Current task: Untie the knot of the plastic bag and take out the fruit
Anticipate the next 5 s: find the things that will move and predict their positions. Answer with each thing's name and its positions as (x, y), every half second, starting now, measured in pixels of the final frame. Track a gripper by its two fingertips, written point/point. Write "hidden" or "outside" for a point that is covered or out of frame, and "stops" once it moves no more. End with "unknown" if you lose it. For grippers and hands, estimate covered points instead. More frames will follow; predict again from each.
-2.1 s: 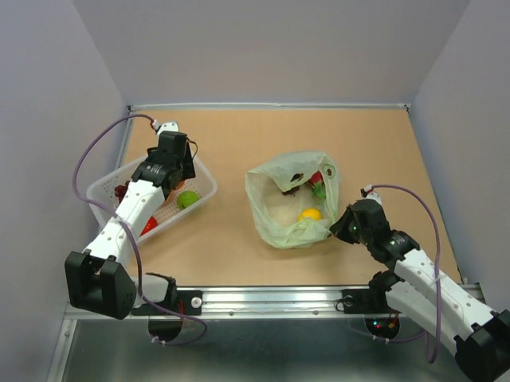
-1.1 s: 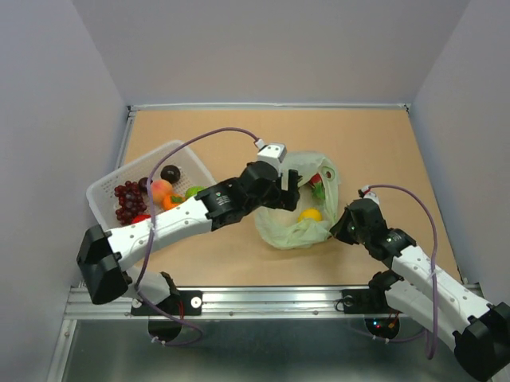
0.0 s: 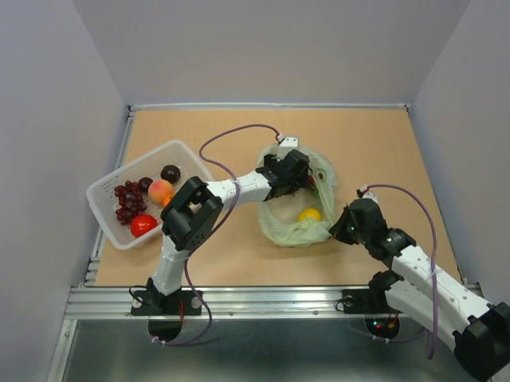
dark purple grape bunch: (295, 185) hidden (291, 198) (284, 187) (242, 150) (176, 149) (179, 178) hidden (180, 188) stops
robot's left gripper: (276, 177)/(300, 178) (291, 178)/(292, 178) (293, 196)/(294, 196) (289, 194)/(291, 195) (233, 126)/(235, 126) (165, 151)/(170, 150) (163, 155)/(190, 148) (255, 170)/(280, 171) (308, 188)/(333, 193) (306, 185)/(328, 190) (313, 191)/(313, 191)

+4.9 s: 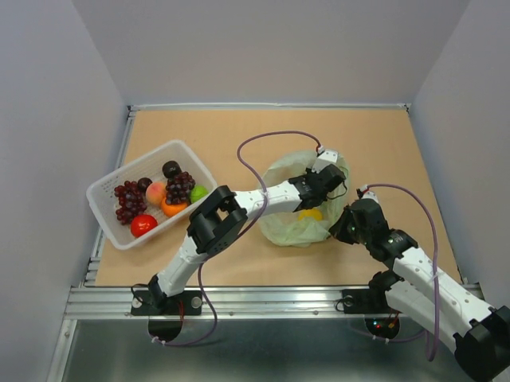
light green plastic bag: (303, 198) (296, 202) (297, 199) (286, 188) (276, 183) (279, 184) stops
red dragon fruit with green leaves: hidden (312, 191) (295, 174) (247, 169) (248, 181) (272, 188) (273, 161) (168, 178) hidden (140, 199) (140, 199)
yellow lemon: (310, 216) (310, 218) (312, 218) (303, 209) hidden hidden hidden hidden hidden (297, 208) hidden
robot's left gripper: (316, 189)/(316, 189) (300, 199)/(300, 199) (291, 202)/(291, 202) (209, 167)/(209, 167) (233, 184)/(233, 184) (259, 205)/(259, 205) (260, 177)/(260, 177) (166, 177)/(166, 177) (133, 208)/(156, 189) (171, 187)/(196, 177) (279, 193)/(299, 201)
robot's right gripper: (329, 229)/(329, 229) (334, 226)/(334, 226) (337, 223)/(337, 223) (334, 218)/(334, 218) (334, 218)/(334, 218) (332, 192)/(332, 192) (335, 209)/(335, 209) (337, 211)/(337, 211) (337, 211)/(337, 211) (335, 214)/(335, 214) (334, 218)/(334, 218)

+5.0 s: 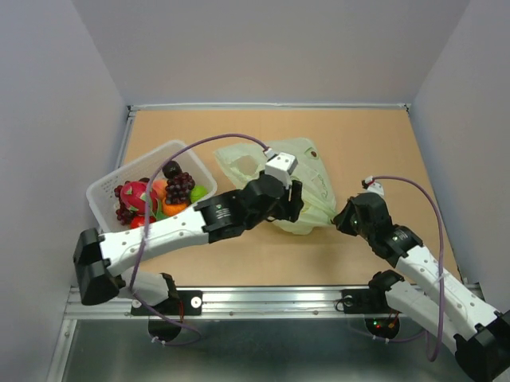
light green plastic bag: (280, 182) (281, 182) (271, 204) (271, 209) (271, 209) (272, 206) (271, 202) (272, 201) (273, 204) (287, 198) (322, 185)
yellow lemon: hidden hidden (301, 220) hidden hidden hidden hidden hidden hidden (278, 182) (194, 162)
robot's left gripper: (283, 195)/(302, 202) (297, 218)/(306, 224) (301, 261)/(306, 266) (316, 238)/(330, 252) (298, 223)/(311, 228) (281, 213)/(297, 215) (284, 208)/(307, 211) (291, 210)/(312, 214) (287, 205)/(307, 210) (277, 182)/(298, 192) (171, 173)/(193, 165)
robot's right gripper: (334, 218)/(334, 218) (334, 218)/(334, 218) (333, 220)/(333, 220) (334, 220)/(334, 220) (334, 219)/(334, 219) (333, 220)/(333, 220) (331, 221)/(331, 221) (330, 222)/(330, 222) (334, 220)/(334, 220) (344, 205)/(344, 205) (394, 178)/(394, 178)

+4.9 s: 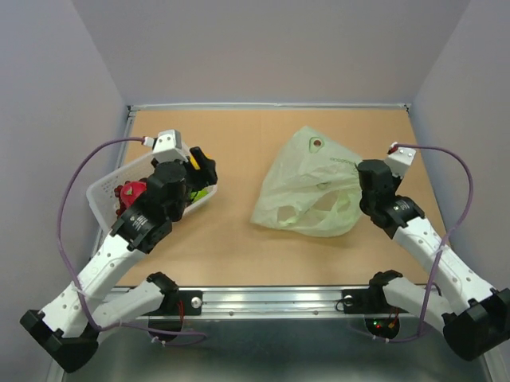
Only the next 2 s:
light green plastic bag: (312, 186) (350, 180) (356, 175) (360, 176) (361, 176)
yellow lemon: (194, 162) hidden hidden (157, 168) (157, 168)
robot's left gripper: (190, 166)/(214, 161) (150, 177)/(170, 167) (145, 170)/(170, 158) (96, 176)/(125, 159) (64, 233)/(94, 214)
robot's right gripper: (384, 179)/(384, 179) (392, 177)/(420, 192) (395, 175)/(426, 189) (414, 178)/(449, 188) (423, 186)/(459, 194)

